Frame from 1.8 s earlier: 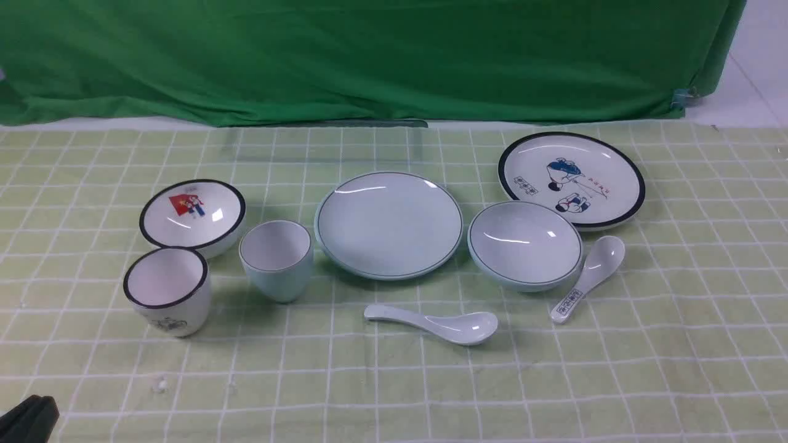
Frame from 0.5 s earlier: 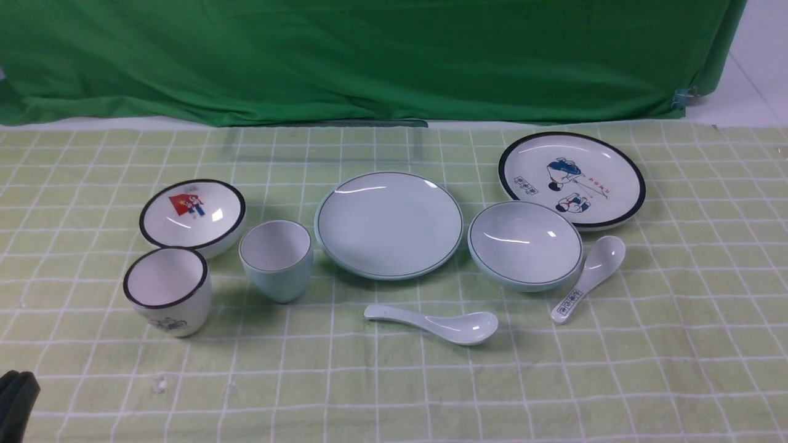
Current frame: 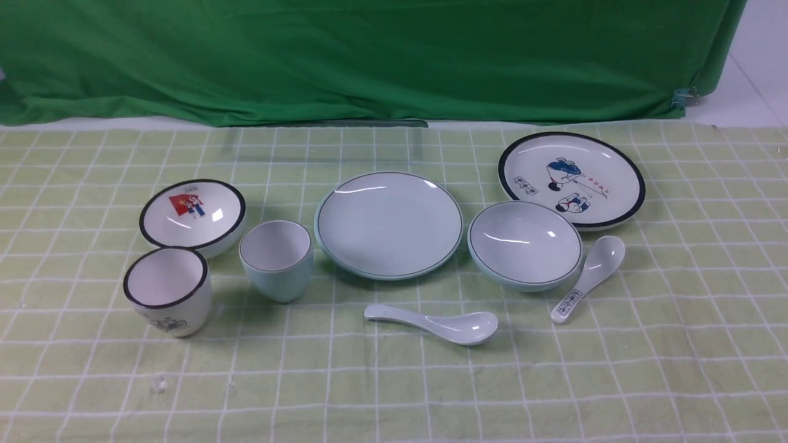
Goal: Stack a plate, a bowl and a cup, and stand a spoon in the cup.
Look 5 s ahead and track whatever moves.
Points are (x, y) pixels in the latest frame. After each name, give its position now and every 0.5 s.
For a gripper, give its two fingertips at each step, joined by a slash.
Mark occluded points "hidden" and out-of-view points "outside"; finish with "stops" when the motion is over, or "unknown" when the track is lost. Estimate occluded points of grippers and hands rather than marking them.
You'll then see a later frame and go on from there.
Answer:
pale blue bowl: (526, 246) (526, 246) (526, 246) (526, 246) (523, 244) (470, 230) (418, 216) (396, 212) stops
pale blue cup: (276, 261) (276, 261) (276, 261) (276, 261) (276, 261) (300, 230) (324, 199) (346, 189) (367, 194) (388, 198) (396, 199)
plain pale blue spoon: (433, 325) (433, 325) (433, 325) (433, 325) (433, 325) (433, 325) (433, 325) (433, 325) (433, 325) (433, 325) (428, 306)
robot's left gripper: outside outside (27, 144)/(27, 144) (223, 215)/(229, 214) (232, 230)/(278, 231) (249, 256)/(280, 258) (272, 240)/(274, 240) (369, 187)/(371, 188) (367, 188)/(384, 193) (259, 94)/(284, 104) (148, 306)/(153, 309)
robot's right gripper: outside outside (764, 173)/(767, 172) (568, 225)/(603, 212) (565, 230)/(571, 229) (465, 169)/(470, 168) (429, 195)/(443, 191) (480, 145)/(505, 132) (437, 228)/(460, 205) (420, 271)/(441, 240) (409, 315)/(423, 286)

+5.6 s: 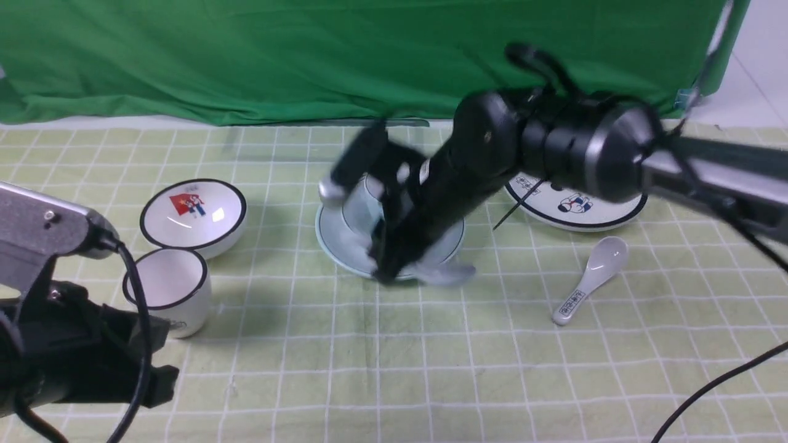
plain pale blue spoon: (419, 269) (397, 208) (384, 171) stops
robot's left gripper: (153, 330)/(158, 332) (160, 316)/(166, 318) (163, 303)/(171, 305) (164, 273)/(174, 276) (165, 265)/(175, 268) (164, 253)/(177, 256) (162, 252)/(176, 256) (160, 244)/(176, 250) (159, 244)/(176, 250) (105, 236)/(126, 244) outside/(24, 372)
robot's right gripper: (375, 256)/(381, 244) (347, 111)/(358, 103) (371, 81)/(384, 70) outside outside outside outside outside outside outside outside

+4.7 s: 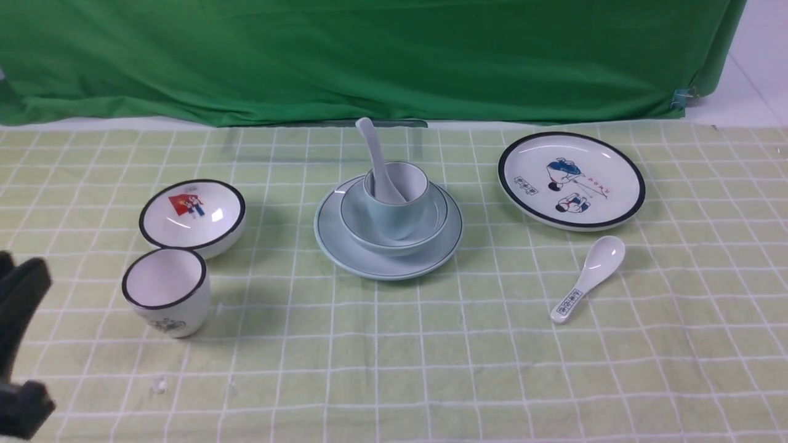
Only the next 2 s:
robot's left gripper: (22, 262)/(47, 268) (26, 408)/(49, 411) stops

